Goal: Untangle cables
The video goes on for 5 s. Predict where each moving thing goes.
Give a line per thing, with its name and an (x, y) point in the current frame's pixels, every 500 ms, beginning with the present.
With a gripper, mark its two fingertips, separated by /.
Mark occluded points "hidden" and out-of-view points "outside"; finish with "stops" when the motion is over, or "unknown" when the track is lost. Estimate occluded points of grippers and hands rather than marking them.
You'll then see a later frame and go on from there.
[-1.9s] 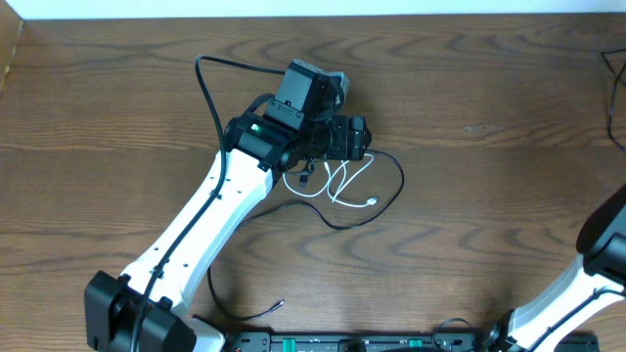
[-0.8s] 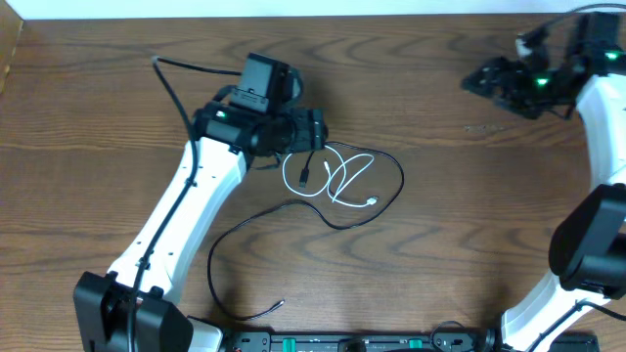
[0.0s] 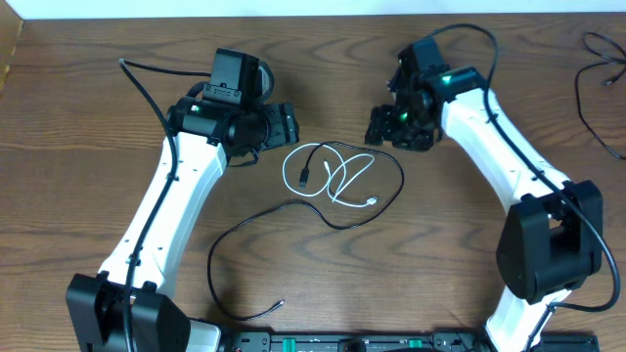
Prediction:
white USB cable: (332, 176) (332, 176) (334, 178) (425, 112) (515, 142) (604, 171) (618, 188) (622, 193) stops
robot's left gripper: (260, 135)/(296, 127) (258, 135)/(295, 127) (258, 135)/(295, 127) (258, 135)/(295, 127) (258, 135)/(295, 127) (259, 129)/(296, 121) (260, 125)/(297, 117) (260, 125)/(297, 117) (260, 125)/(297, 117) (230, 131)/(266, 118) (222, 138)/(259, 128)
robot's right gripper: (367, 140)/(394, 145) (351, 161)/(370, 163) (365, 161)/(365, 161) (483, 70)/(483, 70) outside outside outside outside (618, 82)/outside (430, 112)/(472, 117) (385, 132)/(430, 140)

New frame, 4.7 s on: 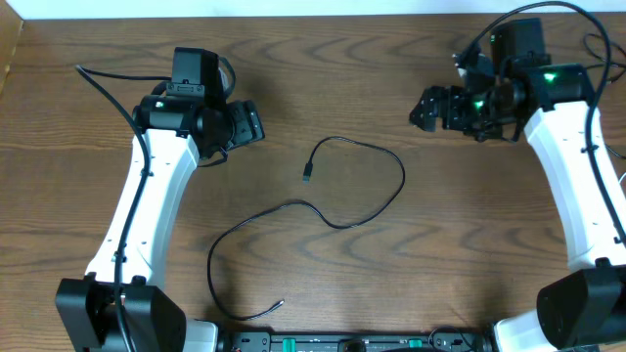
long black USB cable: (305, 217) (305, 217) (305, 217) (305, 217) (302, 216) (315, 197) (434, 133) (532, 127) stops
robot's right gripper: (411, 118)/(455, 126) (373, 146)/(417, 155) (342, 189)/(378, 196) (346, 219)/(373, 226) (339, 225)/(364, 231) (371, 183)/(371, 183) (537, 22)/(537, 22) outside (610, 114)/outside (590, 125)/(608, 141) (580, 129)/(580, 129)

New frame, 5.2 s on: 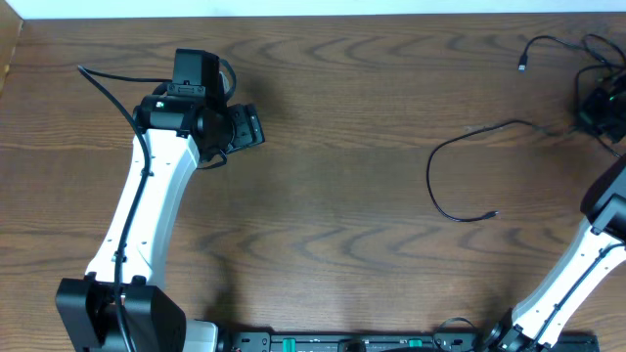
long black USB cable: (527, 127) (585, 111) (617, 105) (600, 109) (582, 103) stops
robot's right gripper: (583, 120)/(583, 120) outside outside (601, 78)/(618, 92) (523, 91)/(567, 104) (527, 150)/(598, 148) (519, 155)/(597, 144) (476, 178)/(539, 169) (467, 197)/(524, 191) stops

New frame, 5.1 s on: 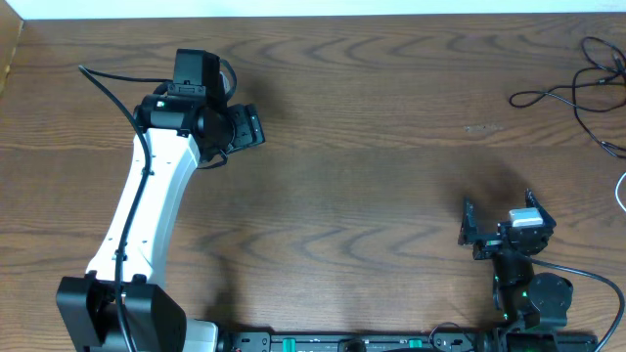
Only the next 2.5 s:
robot's left gripper: (222, 143)/(259, 131) (201, 126)/(242, 120) (173, 183)/(216, 179) (182, 200)/(224, 199) stops

